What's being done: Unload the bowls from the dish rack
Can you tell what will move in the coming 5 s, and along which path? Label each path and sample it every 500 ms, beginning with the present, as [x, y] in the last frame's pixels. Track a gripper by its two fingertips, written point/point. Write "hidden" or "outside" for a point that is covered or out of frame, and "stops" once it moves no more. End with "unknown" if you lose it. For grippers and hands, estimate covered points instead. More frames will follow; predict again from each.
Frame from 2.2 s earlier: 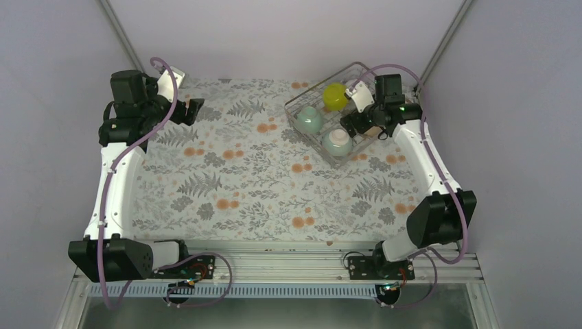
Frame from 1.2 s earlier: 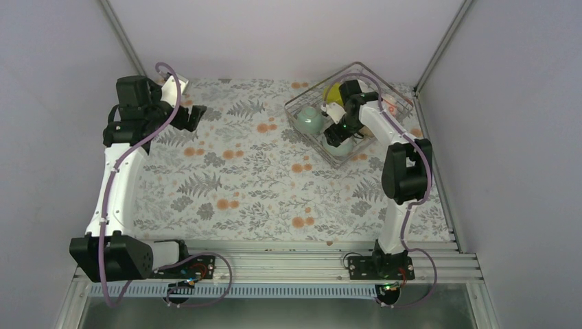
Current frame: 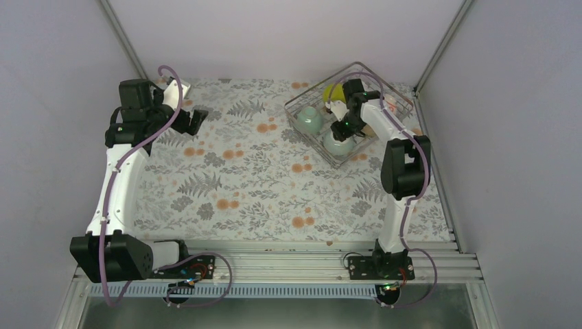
pale green bowl: [338, 142] [338, 119] [334, 102] [328, 98] [319, 96] [312, 91] [308, 87] [273, 71] [200, 87] hidden hidden
robot's left gripper: [180, 97]/[207, 113] [217, 93]/[234, 111] [287, 93]/[290, 106] [314, 102]/[316, 113] [315, 96]/[314, 104] [312, 95]/[311, 96] [310, 94]/[309, 94] [277, 67]/[277, 68] [211, 89]/[214, 91] [172, 122]/[175, 124] [166, 128]/[169, 130]
robot's right gripper: [336, 138]/[345, 132] [337, 124]/[348, 118] [337, 96]/[348, 90] [330, 95]/[341, 89] [323, 97]/[333, 90] [314, 93]/[323, 86] [312, 93]/[324, 85] [327, 85]/[351, 66] [316, 105]/[337, 91] [310, 103]/[330, 91] [308, 109]/[328, 98]

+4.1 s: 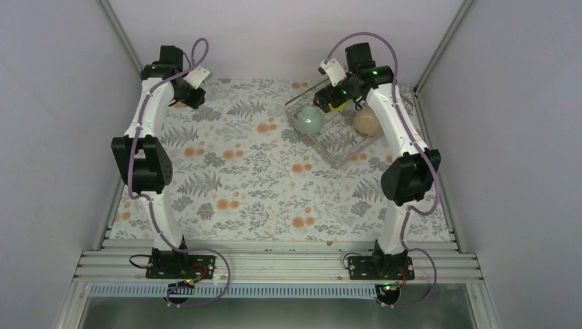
robot's left gripper: [200, 100]/[203, 101] [170, 126]/[174, 127] [166, 128]/[169, 130] [188, 131]/[191, 134] [182, 126]/[195, 138] [186, 78]/[207, 94] [202, 77]/[226, 96] [186, 72]/[217, 82] [187, 71]/[217, 82] [189, 71]/[219, 82] [194, 75]/[223, 87]
robot's right gripper: [314, 103]/[335, 89] [309, 107]/[329, 95] [308, 109]/[328, 98] [308, 109]/[329, 98] [310, 110]/[331, 99] [312, 108]/[333, 98] [308, 120]/[327, 108] [301, 122]/[317, 110] [300, 120]/[317, 109] [303, 115]/[313, 107] [303, 114]/[313, 108]

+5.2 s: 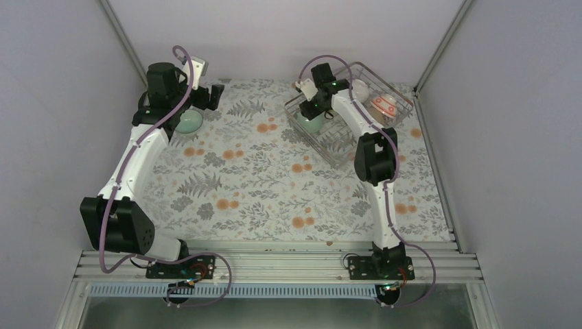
green bowl with flower motif: [312, 120] [316, 121] [327, 106] [328, 92] [322, 89] [317, 90] [311, 87] [304, 84] [298, 82] [296, 82] [271, 68]
robot's left gripper: [195, 75]/[223, 87] [203, 71]/[230, 84] [248, 76]/[262, 88] [294, 86]/[298, 96] [305, 89]/[308, 100] [307, 92]/[309, 101] [308, 89]/[308, 95] [305, 88]/[305, 92] [304, 84]/[304, 86] [303, 85]/[303, 86] [297, 82]/[297, 83]
robot's right gripper: [304, 114]/[314, 107] [309, 117]/[319, 110] [319, 97]/[331, 89] [326, 83]/[339, 75] [321, 82]/[333, 74] [318, 83]/[329, 75] [312, 85]/[323, 78] [309, 85]/[319, 78] [305, 88]/[314, 82] [303, 91]/[315, 83] [310, 101]/[325, 88]

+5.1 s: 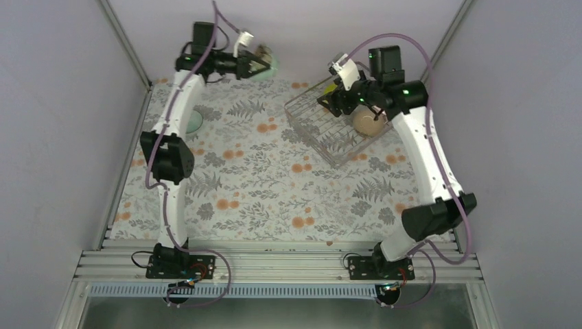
green bowl with flower motif: [262, 63] [207, 67] [182, 105] [180, 116] [187, 117] [187, 118] [187, 119] [189, 119] stops
robot's left gripper: [269, 66]/[269, 67] [215, 72]/[217, 74] [185, 119]/[188, 121] [187, 118]/[189, 119] [196, 119]/[199, 121] [193, 120]/[196, 123] [194, 122]/[197, 124] [190, 119]/[201, 128] [197, 109]/[211, 120] [209, 111]/[211, 112] [232, 74]/[232, 74]
robot's right gripper: [318, 101]/[335, 84] [321, 110]/[338, 93] [321, 117]/[338, 101] [322, 117]/[338, 101] [322, 117]/[338, 101] [321, 118]/[338, 102] [322, 118]/[339, 101] [322, 119]/[339, 103] [322, 119]/[339, 103] [326, 116]/[345, 99] [337, 90]/[359, 83]

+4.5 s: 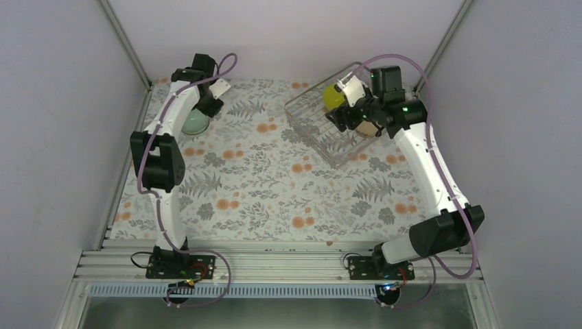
robot's left gripper: [211, 110]/[212, 110] [233, 74]/[233, 75] [232, 88]/[251, 106] [230, 86]/[250, 105] [231, 90]/[250, 109] [231, 91]/[250, 110] [231, 93]/[251, 112] stops
robot's right gripper: [327, 115]/[346, 99] [336, 90]/[358, 83] [337, 96]/[358, 95] [336, 98]/[356, 100] [334, 96]/[352, 97] [334, 95]/[351, 98] [332, 94]/[349, 97] [336, 95]/[344, 97] [337, 95]/[344, 97] [336, 94]/[341, 96] [335, 92]/[339, 93]

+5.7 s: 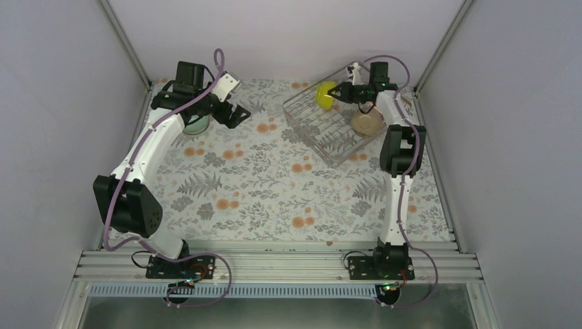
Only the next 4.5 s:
yellow bowl: [326, 95] [328, 95] [319, 79] [271, 93] [256, 106] [254, 116] [251, 125] stops
robot's left gripper: [230, 97]/[250, 115] [230, 97]/[250, 115] [228, 95]/[248, 114] [164, 72]/[193, 88] [135, 89]/[165, 100] [142, 94]/[170, 105] [144, 95]/[172, 107] [171, 91]/[197, 106] [233, 92]/[254, 112] [254, 82]/[273, 102]
robot's right gripper: [328, 93]/[330, 94] [323, 97]/[323, 97] [319, 79]/[319, 79] [266, 104]/[266, 104] [243, 140]/[243, 139] [246, 140]/[248, 135] [249, 122]/[256, 111] [346, 81]/[362, 72] [367, 113]/[384, 110] [364, 119]/[386, 121]

